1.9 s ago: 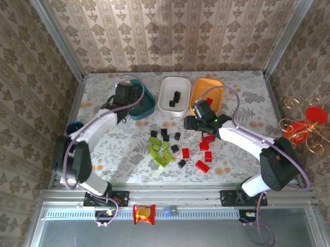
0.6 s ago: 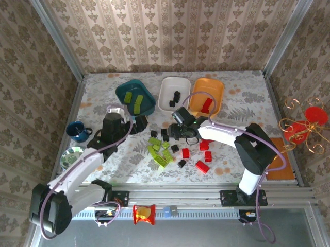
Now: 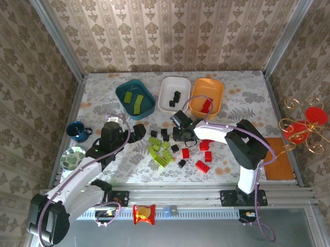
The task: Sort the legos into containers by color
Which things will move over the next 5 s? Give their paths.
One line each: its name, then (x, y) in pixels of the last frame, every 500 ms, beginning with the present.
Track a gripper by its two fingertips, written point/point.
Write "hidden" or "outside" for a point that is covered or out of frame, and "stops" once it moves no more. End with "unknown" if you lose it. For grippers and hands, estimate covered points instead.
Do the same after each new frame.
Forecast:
small black lego brick: (177, 136) hidden hidden (180, 105) stops
robot's left gripper: (128, 130)/(143, 126) (130, 134)/(145, 132) (130, 140)/(145, 137) (137, 147)/(153, 147) (143, 150)/(153, 151) (137, 149)/(151, 150) (141, 152)/(153, 153) (143, 151)/(150, 152) (136, 127)/(142, 126) (129, 98)/(135, 96) (129, 96)/(143, 92)
robot's right gripper: (177, 136)/(181, 136) (180, 107)/(184, 108) (173, 94)/(183, 95) (178, 104)/(189, 104) (184, 117)/(195, 117) (184, 117)/(195, 118) (185, 117)/(196, 118) (185, 117)/(196, 118) (186, 116)/(198, 117) (188, 123)/(199, 125) (188, 131)/(199, 132)

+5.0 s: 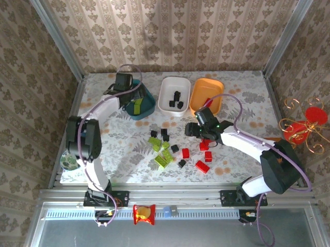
long red lego brick: (208, 139) (208, 139) (208, 139) hidden hidden hidden hidden hidden hidden (198, 98) (198, 98)
robot's left gripper: (129, 95)/(142, 91) (143, 115)/(160, 114) (140, 128)/(157, 128) (140, 130)/(157, 130) (140, 132)/(157, 131) (141, 132)/(157, 131) (142, 132)/(158, 132) (142, 132)/(158, 131) (143, 135)/(158, 135) (148, 128)/(161, 130) (148, 132)/(157, 134)
robot's right gripper: (188, 130)/(199, 132) (198, 132)/(211, 134) (201, 135)/(214, 136) (202, 137)/(216, 138) (203, 138)/(217, 139) (205, 135)/(211, 135) (202, 115)/(207, 115) (201, 103)/(206, 104) (200, 102)/(212, 103) (200, 117)/(212, 119) (201, 115)/(213, 117)

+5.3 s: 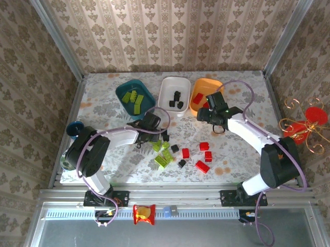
small red lego brick: (204, 146) (204, 146) (204, 146) (204, 146) (204, 146) hidden hidden (196, 108) hidden (196, 108) (196, 108)
robot's left gripper: (150, 134)/(156, 135) (162, 104)/(168, 105) (168, 98)/(176, 98) (168, 95)/(183, 97) (150, 131)/(167, 134) (139, 136)/(156, 137) (136, 137)/(153, 137) (137, 141)/(153, 141) (149, 131)/(164, 134) (155, 131)/(168, 134) (156, 131)/(166, 133)
robot's right gripper: (201, 115)/(213, 118) (202, 123)/(214, 125) (202, 127)/(214, 129) (201, 134)/(213, 137) (199, 145)/(210, 147) (200, 140)/(207, 141) (199, 101)/(206, 102) (199, 99)/(210, 101) (197, 108)/(209, 110) (200, 109)/(212, 111) (200, 110)/(212, 112)

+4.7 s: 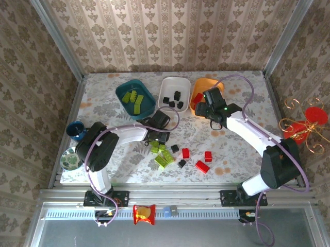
robot's left gripper: (156, 132)/(165, 135) (157, 131)/(163, 132) (165, 112)/(170, 113) (166, 98)/(174, 98) (160, 100)/(173, 100) (143, 137)/(156, 137) (146, 150)/(159, 151) (150, 149)/(158, 150) (149, 147)/(156, 148) (143, 120)/(155, 120) (147, 149)/(158, 151)
robot's right gripper: (200, 109)/(212, 111) (200, 110)/(212, 112) (201, 115)/(213, 117) (202, 120)/(214, 123) (201, 120)/(213, 122) (198, 121)/(210, 124) stops

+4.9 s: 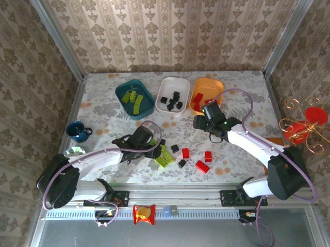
robot's left gripper: (146, 147)/(158, 150) (150, 150)/(159, 152) (153, 148)/(157, 149) (137, 112)/(143, 111) (132, 100)/(142, 98) (138, 104)/(152, 103) (141, 141)/(154, 142) (141, 148)/(155, 151) (144, 139)/(158, 143) (147, 139)/(158, 142) (142, 128)/(152, 129)
robot's right gripper: (197, 122)/(209, 124) (197, 123)/(209, 126) (197, 123)/(209, 126) (197, 123)/(209, 126) (197, 123)/(209, 126) (195, 127)/(207, 129) (186, 128)/(196, 128) stops

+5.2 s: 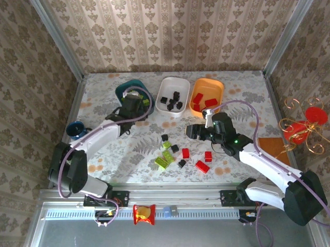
small black lego brick: (164, 137) (164, 137) hidden hidden hidden hidden hidden (170, 101) stops
robot's left gripper: (132, 111)/(143, 110) (125, 101)/(140, 98) (129, 109)/(146, 106) (123, 136)/(140, 133) (122, 140)/(139, 136) (125, 141)/(141, 137) (128, 141)/(143, 137) (129, 142)/(144, 138) stops
robot's right gripper: (187, 128)/(197, 128) (188, 129)/(199, 129) (173, 134)/(185, 132) (160, 140)/(172, 137) (162, 139)/(168, 137) (163, 130)/(168, 129) (169, 93)/(175, 93) (173, 101)/(185, 101) (180, 150)/(193, 147) (182, 152)/(189, 151) (193, 131)/(198, 131)

